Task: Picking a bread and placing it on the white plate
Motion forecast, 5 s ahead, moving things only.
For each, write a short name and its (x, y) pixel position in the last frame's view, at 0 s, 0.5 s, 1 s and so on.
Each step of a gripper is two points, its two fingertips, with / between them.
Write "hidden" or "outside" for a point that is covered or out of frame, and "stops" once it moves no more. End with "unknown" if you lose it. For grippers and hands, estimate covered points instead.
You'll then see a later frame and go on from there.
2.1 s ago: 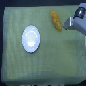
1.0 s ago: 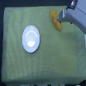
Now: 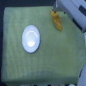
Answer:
golden bread loaf: (56, 20) (56, 20) (56, 20) (56, 20) (56, 20) (56, 19) (56, 19) (56, 18) (55, 19) (49, 23) (38, 28)
robot gripper: (55, 13)/(64, 13) (54, 13)/(63, 14) (53, 13)/(62, 14) (52, 14)/(60, 15) (52, 15)/(58, 15) (51, 15)/(57, 15) (52, 15)/(56, 14) (52, 14)/(57, 14) (52, 15)/(56, 15) (45, 18)/(50, 18) (35, 23)/(39, 23)

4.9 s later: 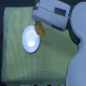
golden bread loaf: (39, 27) (34, 31) (33, 33) (32, 35) (31, 37) (31, 37) (32, 37) (34, 36) stops
robot gripper: (36, 22)/(40, 22) (31, 26)/(35, 26) (30, 28)/(34, 28) (29, 29)/(33, 29) (28, 30)/(32, 31) (27, 31)/(32, 31) (26, 31)/(34, 31) (25, 27)/(36, 28) (28, 20)/(39, 21) (34, 15)/(45, 16) (44, 13)/(55, 14)

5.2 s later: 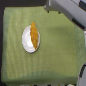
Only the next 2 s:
robot gripper: (48, 12)/(59, 13) (54, 13)/(65, 14) (60, 14)/(71, 15) (64, 15)/(75, 16) (65, 17)/(76, 17)

